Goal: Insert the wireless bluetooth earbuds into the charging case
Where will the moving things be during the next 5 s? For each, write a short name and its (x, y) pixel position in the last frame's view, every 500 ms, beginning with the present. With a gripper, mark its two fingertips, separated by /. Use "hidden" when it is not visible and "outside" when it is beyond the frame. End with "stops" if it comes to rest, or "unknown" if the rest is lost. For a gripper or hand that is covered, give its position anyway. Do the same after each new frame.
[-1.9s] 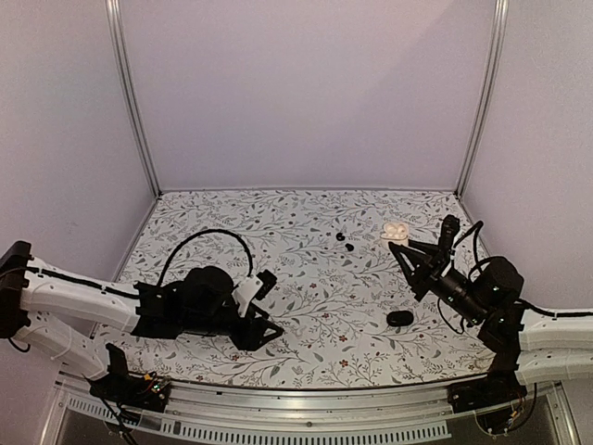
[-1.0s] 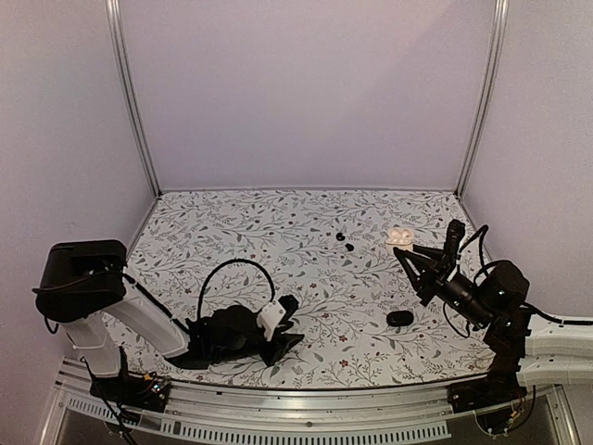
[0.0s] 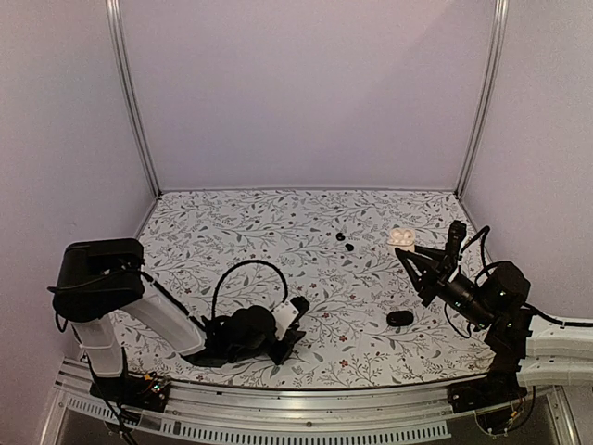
white charging case: (402, 240) (382, 253) (357, 277) (340, 305) (333, 320) (332, 322) stops
white earbud: (302, 330) (304, 316) (308, 309) (315, 312) (323, 314) (326, 319) stops
robot's left gripper: (298, 328)/(303, 333) (298, 319)/(301, 323) (303, 306)/(304, 311) (314, 314)/(315, 320) (322, 313)/(323, 319) (323, 322)/(323, 328) stops
robot's right gripper: (401, 251)/(406, 247) (389, 261)/(393, 256) (355, 291)/(356, 284) (345, 315)/(344, 307) (337, 330)/(335, 323) stops

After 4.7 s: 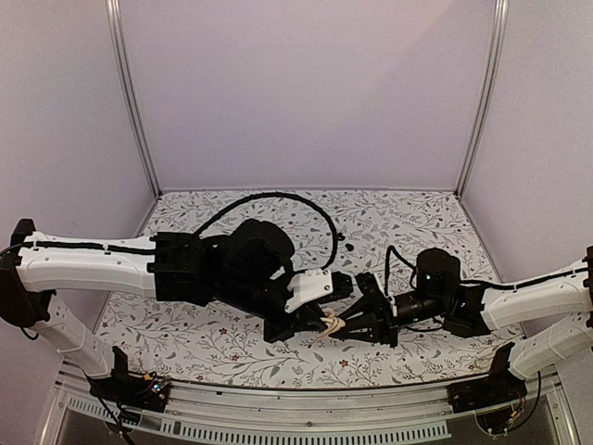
white charging case: (331, 324) (330, 325) (327, 326) (322, 327) (322, 325) (323, 322) (325, 314) (326, 310) (327, 305) (325, 308) (330, 307)
white earbud: (328, 322) (330, 321) (328, 324) (324, 324) (324, 322) hidden hidden hidden hidden (328, 306) (334, 305)
robot's left gripper: (324, 321)/(324, 327) (326, 320)/(327, 326) (325, 323)/(326, 329) (319, 319)/(319, 333) (318, 312)/(318, 332) (297, 271)/(300, 298) (308, 286)/(317, 314) (315, 293)/(324, 320) (312, 288)/(320, 311) (304, 276)/(314, 297) (279, 251)/(294, 272)
robot's right gripper: (334, 334)/(333, 326) (333, 332)/(331, 325) (331, 335)/(329, 328) (326, 335)/(324, 328) (326, 334)/(324, 326) (327, 333)/(324, 326) (329, 321)/(328, 314) (330, 319)/(328, 312) (330, 315)/(329, 307) (331, 319)/(329, 312) (337, 314)/(337, 307)

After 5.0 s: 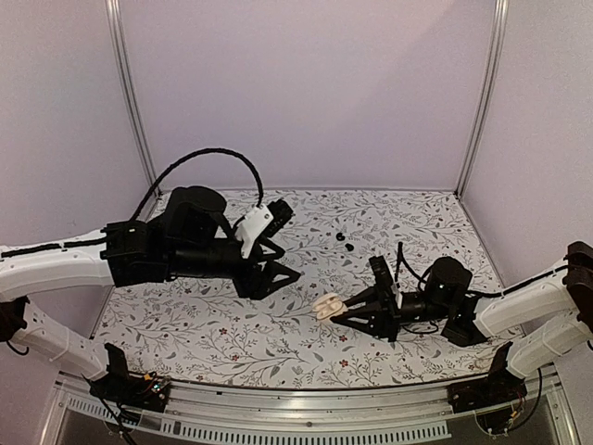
white charging case: (330, 307) (338, 293) (336, 301) (331, 304) (328, 308) (328, 309) (328, 310) (328, 309) (330, 302) (334, 299) (337, 299)
white earbud: (334, 305) (342, 291) (340, 298) (335, 301) (332, 306) (332, 307) (332, 309) (331, 307) (334, 300) (338, 298) (340, 297)
robot's left gripper: (283, 254)/(297, 276) (257, 276)/(271, 291) (277, 285)/(289, 301) (303, 281)/(312, 302) (309, 280)/(318, 300) (312, 286)/(320, 307) (310, 287)/(319, 308) (309, 283)/(318, 305) (257, 286)/(269, 301) (237, 312)/(250, 317) (243, 322)/(249, 326)
robot's right gripper: (336, 315)/(336, 309) (344, 302)/(344, 296) (343, 309)/(342, 303) (337, 313)/(336, 306) (334, 318)/(332, 312) (333, 319)/(332, 312) (333, 321)/(331, 315) (332, 320)/(331, 313) (338, 310)/(337, 304) (341, 308)/(341, 301) (344, 308)/(343, 301)

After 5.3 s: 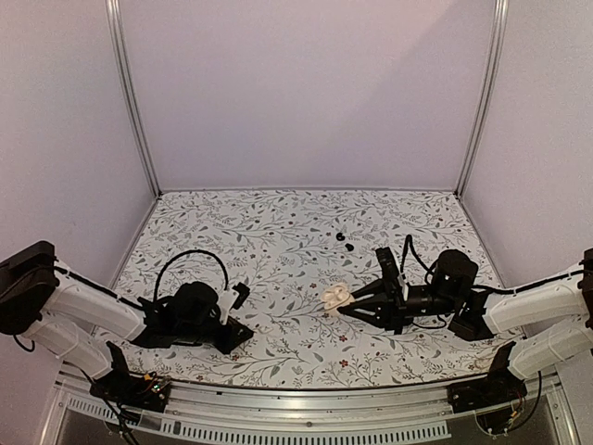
white charging case: (337, 298) (339, 295) (340, 294) (343, 293) (346, 293) (347, 295) (347, 295) (347, 295) (347, 295) (349, 293) (351, 291)
white earbud: (341, 296) (342, 294) (344, 292) (346, 291) (349, 291) (350, 293) (350, 293) (350, 293) (351, 293) (353, 291) (355, 289)
white earbud: (262, 328) hidden hidden (285, 309) (294, 321) (295, 322) hidden hidden (294, 322) stops
robot's left gripper: (249, 332)/(252, 334) (267, 326)/(269, 327) (282, 313)/(286, 315) (282, 303)/(292, 312) (280, 318)/(290, 328) (283, 320)/(289, 326) (284, 320)/(288, 324) (289, 314)/(291, 319) (291, 321)/(291, 328) (292, 316)/(291, 330) (269, 283)/(278, 302)
robot's right gripper: (344, 308)/(343, 301) (345, 305)/(345, 298) (347, 303)/(347, 296) (349, 302)/(349, 296) (352, 303)/(352, 297) (353, 305)/(353, 298) (353, 305)/(353, 299) (353, 305)/(353, 299) (354, 304)/(353, 298) stops

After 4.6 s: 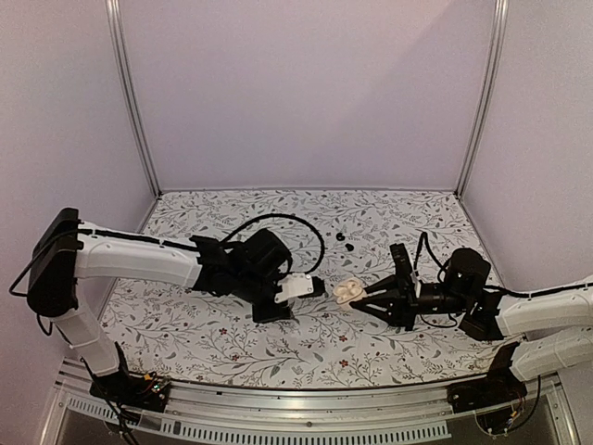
white charging case: (350, 292) (351, 290) (354, 290) (354, 290) (356, 290) (356, 296) (355, 303) (351, 308) (343, 314) (338, 320) (337, 321)
white earbud: (354, 290) (355, 288) (357, 288) (358, 288) (359, 288) (359, 294) (359, 301) (355, 306) (347, 311) hidden hidden
white earbud: (293, 319) (293, 319) (293, 319) (293, 319) (294, 316) (291, 308) (300, 307) (311, 320) (319, 319) hidden hidden
robot's left gripper: (289, 298)/(291, 318) (271, 291)/(280, 308) (280, 305)/(288, 318) (285, 308)/(291, 318) (290, 309)/(294, 316) (286, 310)/(288, 314) (293, 304)/(294, 309) (310, 318)/(310, 324) (312, 316)/(312, 322) (316, 321)/(316, 326) (315, 323)/(315, 328)
robot's right gripper: (356, 303)/(356, 296) (357, 301)/(357, 294) (359, 301)/(359, 294) (360, 299)/(360, 293) (361, 299)/(361, 293) (362, 302)/(361, 296) (363, 315)/(362, 307) (357, 318)/(355, 310) (347, 324)/(346, 316) (344, 328)/(342, 321) (342, 329)/(341, 322)

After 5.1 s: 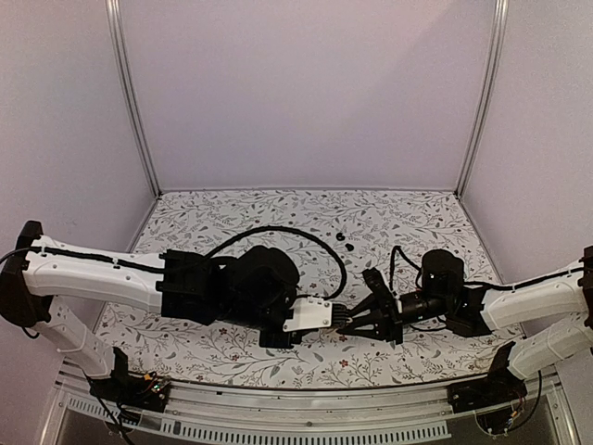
robot's left gripper: (315, 323)/(315, 328) (317, 325)/(316, 330) (320, 326)/(319, 332) (320, 329)/(319, 335) (320, 331)/(319, 336) (319, 331)/(318, 336) (321, 332)/(320, 338) (322, 335)/(320, 340) (322, 330)/(321, 335) (326, 321)/(322, 336) (325, 312)/(320, 331)

